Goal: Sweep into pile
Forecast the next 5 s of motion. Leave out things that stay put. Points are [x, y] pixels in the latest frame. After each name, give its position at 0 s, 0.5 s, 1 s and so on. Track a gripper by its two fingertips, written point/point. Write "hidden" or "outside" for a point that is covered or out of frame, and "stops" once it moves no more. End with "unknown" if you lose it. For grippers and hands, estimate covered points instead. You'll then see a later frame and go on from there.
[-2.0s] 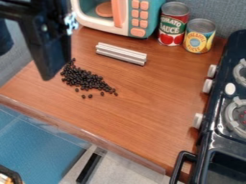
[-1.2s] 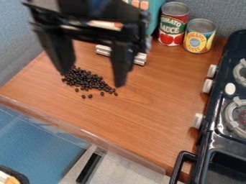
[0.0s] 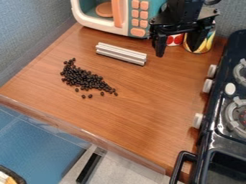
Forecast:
black robot gripper: [160, 56]/[193, 51] [158, 47]/[181, 36] [149, 43]/[166, 32] [138, 42]/[151, 31] [132, 45]/[144, 33] [128, 48]/[139, 36] [123, 51]/[133, 38] [119, 57]/[130, 44] [117, 60]/[127, 47] [118, 58]/[124, 49] [118, 56]/[122, 50]

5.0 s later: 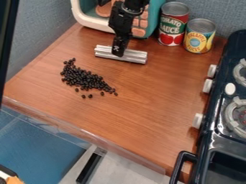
silver aluminum bar: [121, 55] [131, 41] [131, 34] [121, 29] [95, 23] [78, 27] [62, 30] [54, 38] [51, 48] [49, 56] [47, 60]
black robot gripper: [118, 56]/[122, 50] [128, 42]/[132, 37] [126, 35]/[133, 28] [115, 28]/[126, 23] [88, 25]/[102, 22] [71, 26]/[85, 26] [54, 27]/[68, 30] [46, 33]/[59, 38] [44, 43]/[56, 48] [42, 51]/[54, 57] [41, 55]/[52, 61]

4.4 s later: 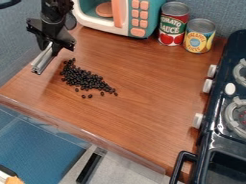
silver aluminum bar: [49, 56] [48, 59] [47, 63] [46, 66] [47, 68] [56, 71] [70, 74] [82, 77] [93, 81] [105, 84] [116, 87]
pile of black beans: [84, 78] [84, 78] [84, 78] [84, 78] [84, 78] [87, 79] [91, 80] [99, 82] [109, 85] [118, 89] [129, 93]
black robot gripper: [43, 50]/[54, 56] [41, 54]/[53, 60] [40, 58]/[51, 64] [40, 61]/[51, 67] [41, 63]/[53, 68] [50, 66]/[62, 71] [64, 69]/[76, 74] [76, 73]/[88, 77] [87, 78]/[99, 81] [98, 82]/[110, 84] [109, 84]/[122, 87]

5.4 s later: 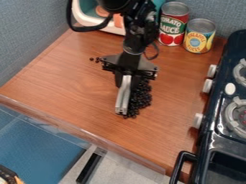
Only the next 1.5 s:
silver aluminum bar: [126, 90] [135, 90] [136, 76] [136, 65]
pile of black beans: [139, 96] [149, 99] [153, 99] [156, 99]
black robot gripper: [119, 87]/[133, 89] [128, 88]/[142, 90] [128, 75]/[143, 76] [128, 64]/[143, 65]

